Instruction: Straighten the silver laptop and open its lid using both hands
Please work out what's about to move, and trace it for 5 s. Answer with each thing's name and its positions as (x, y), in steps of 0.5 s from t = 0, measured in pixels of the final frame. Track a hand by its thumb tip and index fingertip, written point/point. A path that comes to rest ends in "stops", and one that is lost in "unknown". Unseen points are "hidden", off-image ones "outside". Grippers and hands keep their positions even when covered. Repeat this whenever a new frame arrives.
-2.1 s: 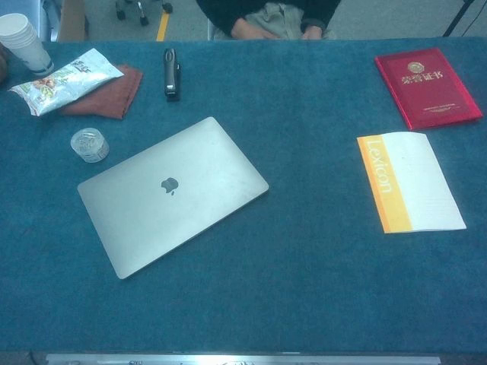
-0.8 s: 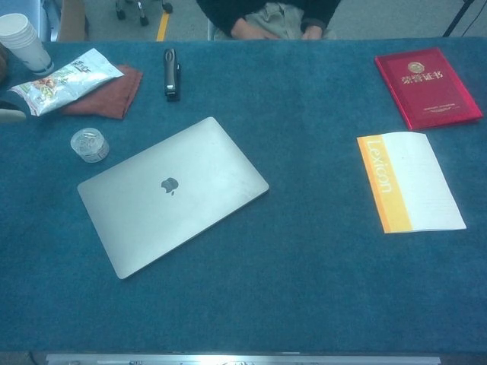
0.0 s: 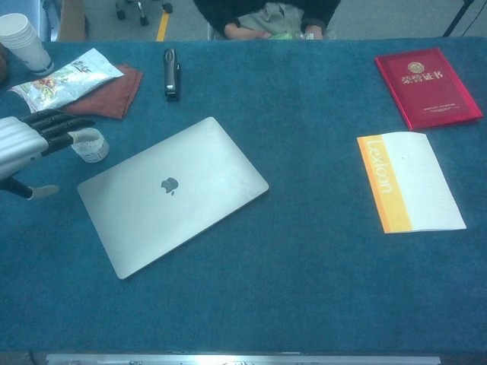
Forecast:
silver laptop: (173, 195) (173, 195) (173, 195) (173, 195) (173, 195) (177, 194) (191, 192) (204, 189) stops
small bottle with green label: (290, 38) (269, 25) (259, 26) (263, 34) (266, 40) (266, 40) hidden hidden hidden (280, 39) hidden
left robot hand: (58, 189)/(99, 136) (73, 189)/(110, 138) (64, 193)/(101, 144) (69, 199)/(107, 153) (76, 201)/(116, 156) (87, 199)/(128, 156) (101, 196)/(144, 155) (112, 191)/(156, 151) (100, 183)/(140, 138) (54, 162)/(84, 103) outside
human hand on the left: (269, 34)/(266, 40) (260, 33)/(260, 40) (254, 32)/(260, 40) (256, 33)/(260, 40) (259, 36)/(255, 42) (251, 34)/(251, 41) (247, 36)/(248, 42) (247, 36)/(247, 42) (248, 35)/(249, 42) (254, 34)/(255, 40) (256, 35)/(256, 41)

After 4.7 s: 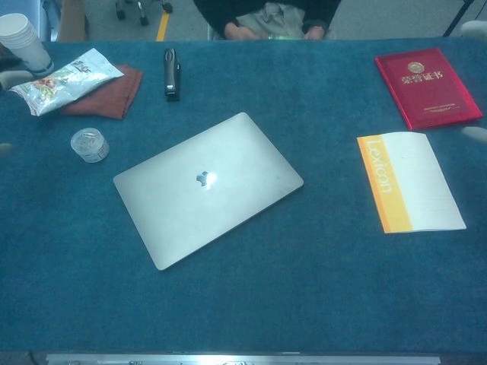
silver laptop: (208, 188) (208, 188) (208, 188) (208, 188) (208, 188) (208, 188) (208, 188) (211, 190) (216, 192) stops
small bottle with green label: (282, 40) hidden hidden hidden (290, 35) (301, 20) (295, 21) (295, 24) (294, 27) (283, 30) (277, 30)
right robot hand: (463, 131)/(461, 30) (360, 138)/(332, 65) (294, 138)/(276, 74) (248, 129)/(240, 79) (214, 127)/(211, 84) (194, 135)/(192, 94) (193, 139)/(190, 99) (205, 140)/(200, 99) (220, 145)/(215, 103) (232, 141)/(226, 97) (250, 123)/(245, 70)
human hand on the right: (305, 36)/(310, 42) (305, 37)/(310, 42) (305, 37)/(310, 42) (307, 37)/(311, 42) (308, 37)/(312, 42) (315, 35)/(314, 41) (307, 34)/(307, 40) (307, 35)/(309, 41) (307, 35)/(310, 41) (305, 36)/(309, 41) (304, 36)/(308, 41)

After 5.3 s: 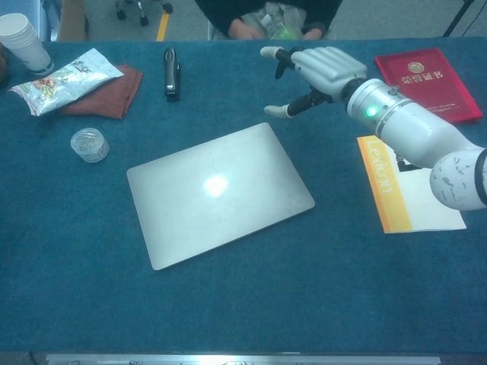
silver laptop: (218, 193) (218, 193) (218, 193) (218, 193) (218, 193) (218, 193) (218, 193) (217, 192) (217, 183) (218, 176) (220, 170)
small bottle with green label: (278, 30) (310, 27) (301, 25) stops
left robot hand: outside (40, 244)/(84, 181) (89, 251)/(132, 188) (131, 268)/(172, 206) (169, 273)/(210, 213) (180, 267)/(221, 210) (178, 267)/(221, 213) (174, 267)/(218, 215) (165, 250)/(207, 196) (162, 236)/(201, 182) (167, 227)/(203, 173)
right robot hand: (264, 109)/(260, 52) (294, 72)/(298, 3) (306, 68)/(310, 0) (321, 56)/(326, 0) (336, 53)/(343, 0) (344, 51)/(353, 0) (347, 51)/(356, 0) (348, 52)/(358, 0) (345, 53)/(352, 0) stops
human hand on the right: (304, 36)/(308, 41) (318, 33)/(317, 40) (305, 35)/(307, 40) (303, 36)/(308, 40) (306, 36)/(309, 40) stops

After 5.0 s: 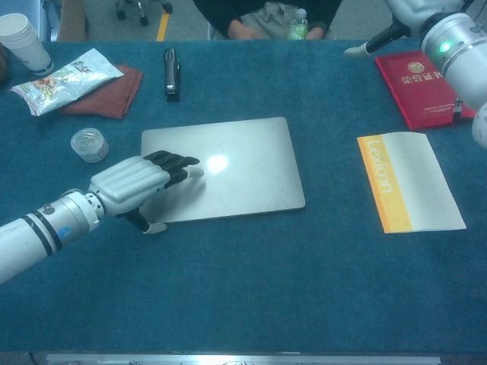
silver laptop: (220, 170) (222, 164) (224, 160) (224, 160) (224, 160) (224, 160) (224, 160) (224, 160) (224, 160) (224, 160) (223, 155)
left robot hand: (167, 227)/(203, 173) (169, 217)/(205, 163) (174, 210)/(210, 157) (150, 208)/(188, 154) (82, 176)/(109, 108) outside outside outside outside outside outside
right robot hand: (345, 52)/(352, 0) (348, 49)/(356, 0) (349, 48)/(359, 0) (351, 55)/(358, 0) (356, 71)/(356, 0) (345, 108)/(338, 22) (269, 161)/(247, 84) (229, 201)/(198, 135) (215, 210)/(182, 150) (215, 208)/(183, 149) (214, 200)/(181, 149)
human hand on the left: (263, 36)/(260, 41) (263, 36)/(260, 41) (262, 36)/(260, 41) (262, 36)/(260, 41) (262, 36)/(260, 41) (262, 36)/(260, 41) (262, 36)/(260, 41) (262, 36)/(260, 41) (262, 36)/(261, 41) (270, 36)/(264, 41) (272, 36)/(265, 40)

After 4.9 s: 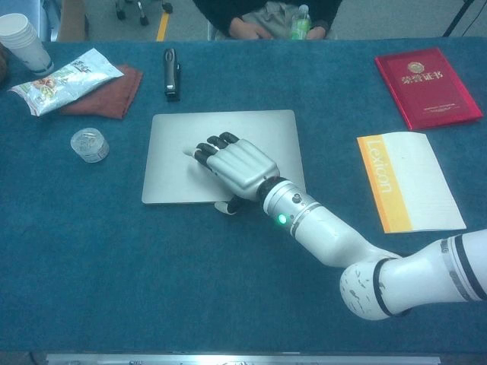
silver laptop: (224, 157) (219, 148) (216, 139) (215, 135) stops
left robot hand: outside outside outside outside (8, 216)/(51, 155) (46, 227)/(101, 172) (82, 225)/(136, 177) (103, 222)/(157, 180) (114, 219)/(165, 177) (118, 218)/(168, 177) (118, 221)/(168, 181)
right robot hand: (215, 205)/(183, 151) (206, 182)/(172, 142) (200, 158)/(163, 118) (200, 144)/(162, 102) (198, 135)/(160, 94) (198, 132)/(160, 90) (198, 130)/(160, 88) (197, 128)/(159, 86) (198, 125)/(160, 81) (203, 120)/(165, 76) (215, 108)/(180, 62)

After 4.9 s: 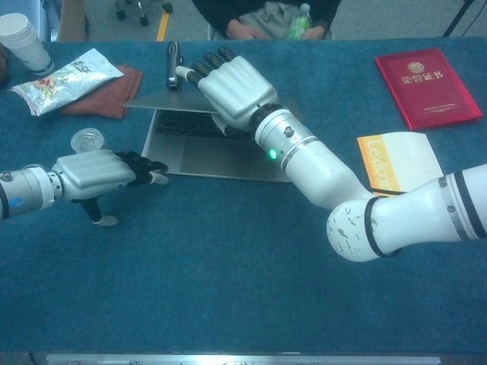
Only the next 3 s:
silver laptop: (218, 135) (217, 124) (220, 101) (222, 92) stops
left robot hand: (118, 221)/(168, 181) (118, 222)/(168, 182) (119, 223)/(170, 182) (119, 222)/(169, 181) (119, 220)/(169, 179) (100, 202)/(148, 154) (35, 170)/(66, 111)
right robot hand: (212, 115)/(177, 70) (227, 79)/(193, 31) (256, 39)/(227, 0) (273, 16)/(247, 0) (280, 6)/(257, 0) (286, 5)/(268, 0) (365, 21)/(356, 0)

